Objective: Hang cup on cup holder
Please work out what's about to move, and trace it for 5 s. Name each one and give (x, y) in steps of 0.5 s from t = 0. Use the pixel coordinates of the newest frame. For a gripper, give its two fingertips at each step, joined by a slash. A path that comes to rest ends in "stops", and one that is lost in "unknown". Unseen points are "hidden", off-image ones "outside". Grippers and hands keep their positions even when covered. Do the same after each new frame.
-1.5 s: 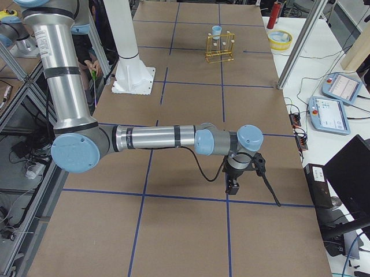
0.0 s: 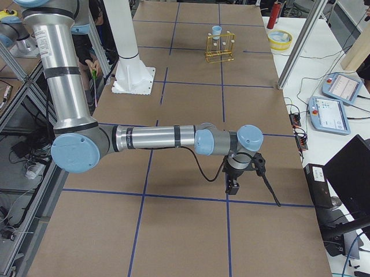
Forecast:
robot's left gripper: outside outside outside outside outside/(218, 3) (219, 0)/(218, 5) (213, 7)/(213, 11) (210, 9)/(209, 14) (206, 13)/(206, 18) (204, 17)/(204, 22) (200, 24)/(199, 30)

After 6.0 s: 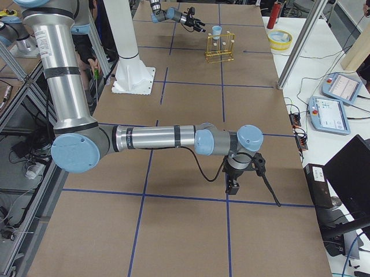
light blue cup: (216, 32) (216, 32) (216, 32) (216, 32) (216, 32) (216, 32) (216, 32) (216, 32) (218, 30) (218, 27) (216, 21)
robot's left gripper: (204, 28)/(204, 34) (207, 30)/(208, 36) (213, 30)/(215, 36) (215, 32)/(217, 38) (215, 33)/(217, 39) (215, 33)/(217, 39) (215, 34)/(217, 40) (215, 36)/(217, 41) (216, 36)/(217, 40) (218, 26)/(218, 31) (215, 19)/(214, 26)

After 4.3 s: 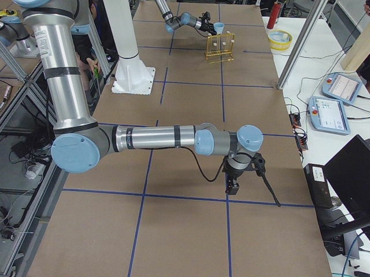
light blue cup: (219, 29) (216, 23) (214, 16) (213, 12) (212, 9) (211, 7) (209, 7) (207, 9) (204, 11) (204, 14) (206, 17)
robot's left gripper: (218, 29)/(218, 34) (216, 21)/(215, 27) (215, 17)/(213, 25) (217, 12)/(214, 20) (218, 4)/(216, 12) (215, 2)/(213, 7) (211, 4)/(210, 8) (208, 6)/(207, 9) (206, 10)/(206, 12) (207, 13)/(206, 15) (207, 17)/(207, 19)

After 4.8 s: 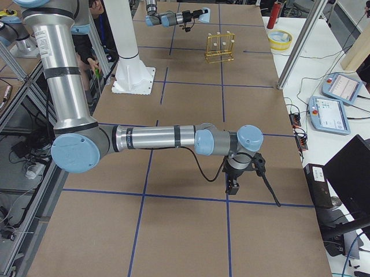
light blue cup: (205, 16) (206, 19) (208, 21) (210, 23) (211, 27) (211, 29) (211, 31) (210, 34) (210, 38) stops
robot's left gripper: (207, 15)/(206, 17) (208, 18)/(207, 20) (211, 20)/(210, 21) (212, 22)/(211, 23) (212, 25)/(211, 26) (213, 28)/(212, 29) (213, 30)/(212, 31) (213, 31)/(212, 32) (213, 31)/(211, 32) (212, 21)/(210, 25) (209, 13)/(207, 22)

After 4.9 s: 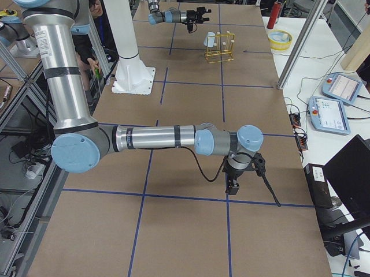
robot's left gripper: (210, 14)/(208, 21) (211, 12)/(208, 24) (214, 14)/(209, 26) (212, 24)/(205, 32) (209, 25)/(203, 31) (214, 14)/(210, 19) (210, 12)/(208, 17) (211, 5)/(209, 10) outside/(210, 0) outside outside

